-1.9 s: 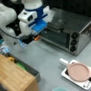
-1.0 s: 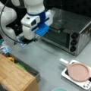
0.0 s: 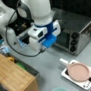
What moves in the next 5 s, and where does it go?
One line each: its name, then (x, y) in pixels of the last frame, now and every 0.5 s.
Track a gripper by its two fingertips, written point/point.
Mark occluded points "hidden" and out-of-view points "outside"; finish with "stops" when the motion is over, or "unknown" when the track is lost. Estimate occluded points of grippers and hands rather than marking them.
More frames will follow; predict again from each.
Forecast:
gripper: (43, 51)/(53, 44) (47, 60)/(56, 51) (52, 72)/(61, 63) (55, 84)/(64, 73) outside/(65, 81) outside/(65, 85) outside/(65, 89) outside outside outside outside

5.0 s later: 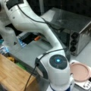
gripper: outside outside outside outside outside outside/(62, 89) (61, 89)/(66, 84) (67, 80)/(71, 75) (73, 70)/(77, 66) (74, 67)/(78, 64) (73, 69)/(77, 65)

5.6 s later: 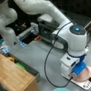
gripper: (73, 71)/(77, 68) (76, 70)/(80, 67) (79, 70)/(83, 67) (79, 72)/(83, 68) (78, 74)/(85, 68) (77, 75)/(86, 67) (76, 72)/(85, 64) (75, 69)/(84, 61) (73, 67)/(81, 59) (71, 66)/(78, 58) (65, 63)/(73, 54)

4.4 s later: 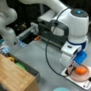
gripper: (71, 66)/(79, 58) (67, 63)/(74, 55) (59, 60)/(66, 52) (52, 61)/(60, 52) (44, 63)/(54, 54) (42, 61)/(52, 53) (38, 60)/(47, 52) (35, 59)/(44, 51) (33, 60)/(43, 51) (28, 60)/(38, 52) (26, 61)/(35, 52)

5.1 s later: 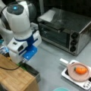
grey drawer: (18, 72) (18, 72) (18, 72) (18, 72) (19, 71) (21, 69) (23, 67) (26, 66) (27, 65) (27, 64) (27, 64)
yellow toy bell pepper: (11, 60) (11, 60) (11, 60) (11, 60) (11, 60) (12, 59) (14, 58) (18, 56) (19, 55) (20, 54) (20, 54)
green toy cucumber: (21, 67) (21, 67) (21, 67) (21, 67) (21, 67) (23, 66) (25, 64) (29, 62) (30, 61) (30, 60) (30, 60)
gripper: (25, 61)/(35, 53) (23, 63)/(32, 54) (24, 64)/(33, 55) (24, 65)/(33, 57) (25, 65)/(34, 56) (27, 62)/(35, 53) (29, 60)/(37, 52) (33, 58)/(41, 50) (34, 57)/(42, 50) (35, 57)/(43, 49) (35, 56)/(44, 49)

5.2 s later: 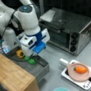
gripper: (35, 56)/(44, 49) (35, 56)/(44, 49) (36, 56)/(44, 48) (37, 56)/(46, 48) (38, 56)/(47, 48) (43, 52)/(51, 44) (53, 50)/(62, 42) (65, 53)/(74, 45) (74, 55)/(84, 47) (77, 58)/(86, 50) (81, 64)/(89, 55)

